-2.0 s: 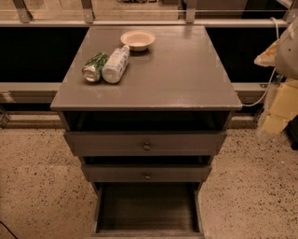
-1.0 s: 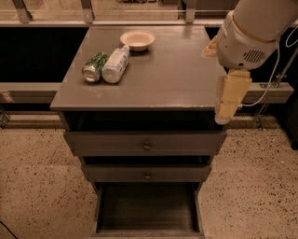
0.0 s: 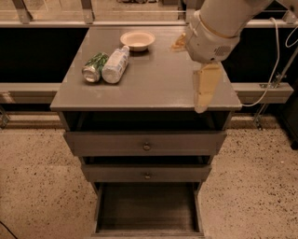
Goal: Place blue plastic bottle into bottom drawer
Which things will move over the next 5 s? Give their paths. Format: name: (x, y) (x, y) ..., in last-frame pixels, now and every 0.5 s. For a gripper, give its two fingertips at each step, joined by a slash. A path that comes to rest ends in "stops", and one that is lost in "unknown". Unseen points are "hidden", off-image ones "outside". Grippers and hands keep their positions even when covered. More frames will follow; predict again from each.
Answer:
robot gripper with yellow fingers: (170, 49)/(200, 111) (137, 48)/(178, 100) (136, 45)/(180, 96) (122, 37)/(174, 78) (116, 37)/(171, 68) (113, 42)/(169, 63) (115, 46)/(169, 61) (115, 53)/(161, 64) (111, 56)/(154, 66) (106, 57)/(149, 68) (105, 59)/(147, 70)

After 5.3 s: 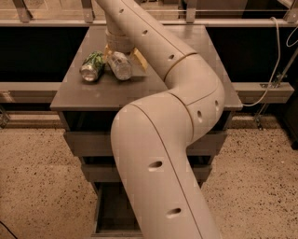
clear plastic bottle with blue label: (119, 63) (120, 63) (122, 63) (125, 64) (127, 65) (127, 65) (125, 65) (124, 65) stops
robot gripper with yellow fingers: (104, 61)/(146, 71) (107, 62)/(146, 72) (113, 65)/(144, 73) (117, 68)/(145, 74) (121, 70)/(146, 75) (122, 73)/(146, 76) (114, 72)/(148, 77) (108, 71)/(152, 76) (109, 71)/(153, 72) (110, 71)/(154, 69) (115, 73)/(148, 69)

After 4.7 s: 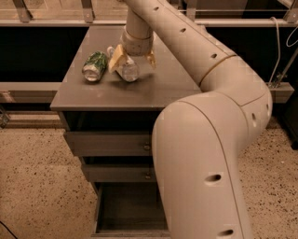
clear plastic bottle with blue label: (124, 65) (122, 63) (125, 59) (132, 55) (147, 52) (157, 71) (161, 78) (154, 87) (158, 105) (164, 113) (183, 127)
robot gripper with yellow fingers: (110, 71)/(155, 68) (117, 74)/(145, 69) (120, 70)/(143, 67) (125, 64)/(149, 65) (135, 58)/(162, 68) (143, 77)/(170, 89) (146, 83)/(173, 96) (142, 97)/(168, 107) (151, 116)/(176, 125) (159, 125)/(183, 133) (182, 140)/(200, 148)

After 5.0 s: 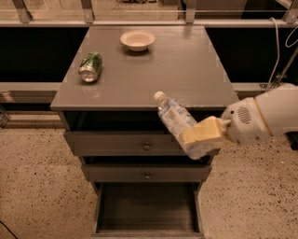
clear plastic bottle with blue label: (183, 127) (186, 130) (207, 147) (229, 166) (234, 175) (225, 181) (209, 194) (203, 198) (190, 209) (182, 216) (178, 214)
robot gripper with yellow fingers: (182, 140)/(200, 148) (189, 143)/(206, 150) (208, 158)/(223, 167) (229, 176)/(243, 187) (234, 184)/(248, 196) (224, 188)/(238, 200) (206, 197)/(219, 211) (201, 201)/(214, 215) (189, 210)/(203, 225) (180, 217)/(193, 232) (177, 216)/(189, 231)

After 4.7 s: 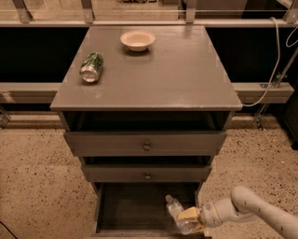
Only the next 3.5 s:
clear plastic bottle with blue label: (179, 216) (178, 213) (176, 207) (173, 200) (170, 198) (167, 197) (168, 205) (169, 212)
robot gripper with yellow fingers: (178, 217)/(191, 232) (176, 215)/(189, 230) (174, 211)/(185, 224) (170, 205)/(180, 216) (167, 202)/(176, 213) (164, 202)/(173, 213) (161, 199)/(173, 216) (158, 197)/(174, 218)

